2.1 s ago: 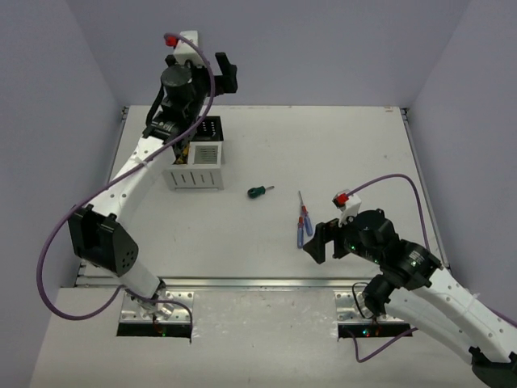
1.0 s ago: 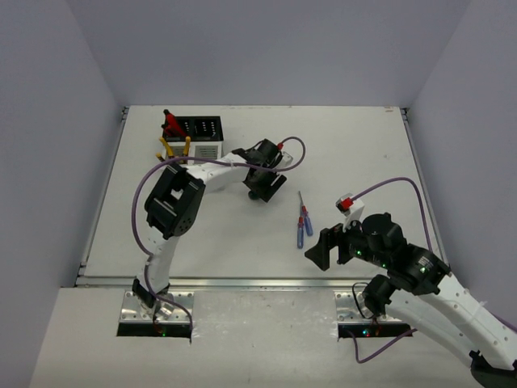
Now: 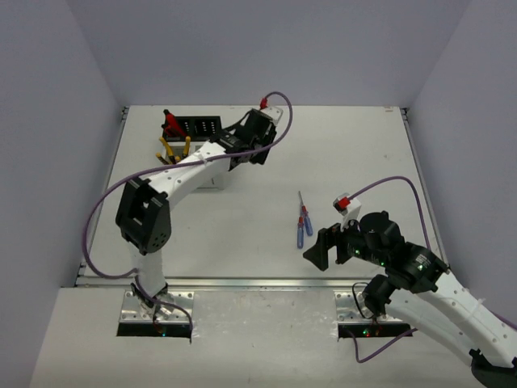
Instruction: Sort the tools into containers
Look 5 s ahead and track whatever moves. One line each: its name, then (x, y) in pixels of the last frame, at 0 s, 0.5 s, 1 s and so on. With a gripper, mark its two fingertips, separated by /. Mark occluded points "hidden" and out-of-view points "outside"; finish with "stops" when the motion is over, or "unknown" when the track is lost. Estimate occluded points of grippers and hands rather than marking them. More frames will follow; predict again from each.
blue and red screwdriver: (305, 216) (305, 216) (305, 216) (305, 216) (305, 216) (305, 216) (305, 216) (308, 216) (310, 211) (309, 203) (273, 216)
robot's left gripper: (254, 149)/(260, 153) (209, 109)/(216, 108) (205, 119)/(212, 118) (199, 122)/(205, 120) (196, 121)/(212, 116) (181, 120)/(208, 108) (176, 174)/(205, 175) (182, 189)/(209, 195) (185, 190)/(212, 197) (189, 191)/(216, 197) (243, 199)/(253, 206)
robot's right gripper: (304, 253)/(325, 240) (302, 252)/(324, 240) (301, 253)/(322, 242) (300, 254)/(322, 244) (298, 255)/(319, 245) (300, 250)/(325, 243) (315, 227)/(321, 226) (307, 224)/(313, 223) (318, 224)/(321, 224) (317, 211)/(320, 211) (273, 231)/(275, 229)

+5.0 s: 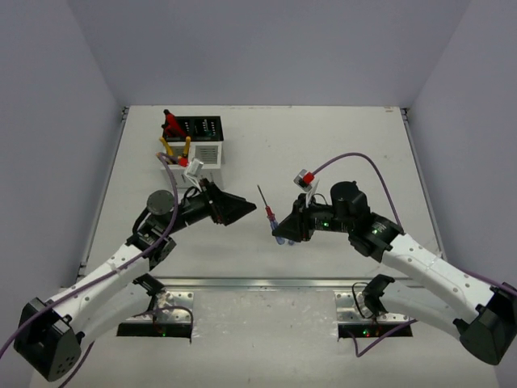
blue and red screwdriver: (271, 217) (265, 219) (251, 175) (203, 137) (198, 142) (203, 154) (205, 158) (205, 158) (205, 158) hidden hidden
blue and red screwdriver: (301, 226) (301, 226) (301, 226) (301, 226) (301, 226) (301, 226) (301, 226) (301, 226) (281, 230) (268, 220) (265, 210)
robot's left gripper: (247, 199)/(256, 206) (268, 201)/(268, 201) (244, 152)/(244, 152) (194, 121)/(194, 121) (187, 124)/(187, 124) (180, 141)/(202, 131) (164, 129)/(192, 120) (179, 175)/(207, 174) (225, 191)/(243, 194) (260, 200)/(269, 205) (264, 198)/(264, 198)
robot's right gripper: (273, 232)/(274, 230) (267, 235)/(268, 232) (279, 224)/(302, 213) (300, 229)/(326, 220) (301, 241)/(326, 234) (299, 239)/(326, 239) (290, 221)/(317, 228) (295, 229)/(299, 230) (281, 235)/(283, 234) (269, 228)/(271, 226) (266, 224)/(270, 220)

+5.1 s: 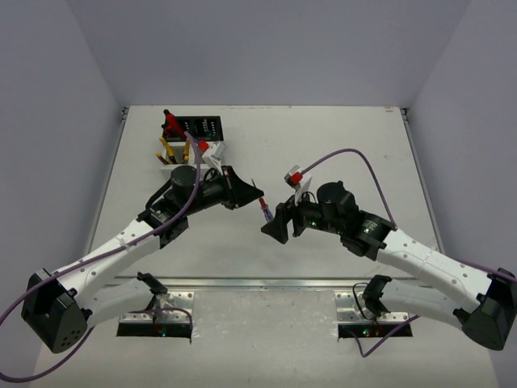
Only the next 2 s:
blue and red screwdriver: (264, 207) (242, 185) (219, 163) (209, 153) (205, 153)
robot's left gripper: (263, 192)/(263, 192) (210, 138)/(210, 138) (190, 128)/(192, 127) (169, 131)/(197, 120) (139, 184)/(171, 176)
robot's right gripper: (262, 228)/(275, 214) (292, 221)/(318, 211) (296, 234)/(321, 224) (303, 226)/(331, 217) (348, 203)/(383, 198)

